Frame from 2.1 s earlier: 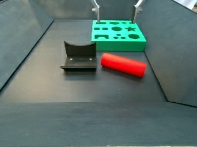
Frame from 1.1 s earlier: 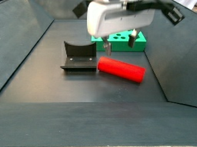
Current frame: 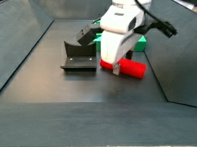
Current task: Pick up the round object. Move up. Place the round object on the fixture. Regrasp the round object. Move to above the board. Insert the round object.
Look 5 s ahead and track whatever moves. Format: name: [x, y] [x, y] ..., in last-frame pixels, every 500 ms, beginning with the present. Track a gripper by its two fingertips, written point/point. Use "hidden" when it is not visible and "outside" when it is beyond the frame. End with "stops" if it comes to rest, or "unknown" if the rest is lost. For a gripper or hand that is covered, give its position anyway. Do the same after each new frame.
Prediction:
red cylinder: [123, 67] [123, 67] [123, 65] [123, 63] [123, 61] [124, 50] [127, 37] [130, 21] [118, 17] [106, 12] [96, 13]
gripper: [117, 72]/[127, 60] [117, 77]/[127, 64] [119, 71]/[123, 66] [120, 71]/[124, 66] [120, 65]/[124, 60] [121, 55]/[126, 50] [123, 42]/[128, 37] [126, 26]/[131, 22] [110, 18]/[120, 16] [97, 14]/[109, 14] [88, 12]/[100, 13]

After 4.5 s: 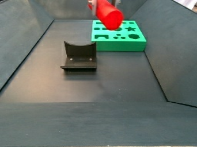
red cylinder: [106, 12] [96, 13] [86, 13] [81, 13] [80, 16] [81, 33] [80, 43] [79, 44] stops
gripper: [97, 14]/[109, 14] [88, 12]/[100, 13] [79, 14]/[91, 16] [73, 13]/[85, 14] [74, 15]/[85, 16] [75, 35]/[85, 34] [74, 47]/[84, 46] [70, 46]/[88, 46] [65, 36]/[89, 35] [62, 19]/[88, 18] outside

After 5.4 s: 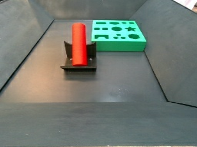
red cylinder: [79, 44] [79, 44] [79, 44] [79, 44] [79, 44] [79, 44] [79, 44] [79, 44] [81, 40] [85, 26] [89, 10]
gripper: outside outside outside outside outside outside [67, 19]/[91, 17] [69, 35]/[91, 33] [76, 33]/[86, 33] [79, 18]/[90, 16] outside

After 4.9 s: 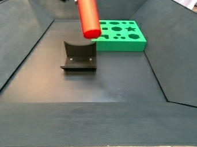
red cylinder: [89, 12] [91, 0] [95, 0] hidden hidden hidden [112, 2] [113, 10] [116, 12] [118, 13] [118, 14]
gripper: [81, 3]/[93, 2] outside outside outside outside outside outside outside [114, 3]/[122, 2] stops

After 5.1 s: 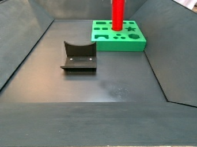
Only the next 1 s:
red cylinder: [118, 14] [115, 19] [116, 21]
gripper: [113, 2]/[122, 2] [111, 12]/[119, 11] [111, 14]/[119, 13]

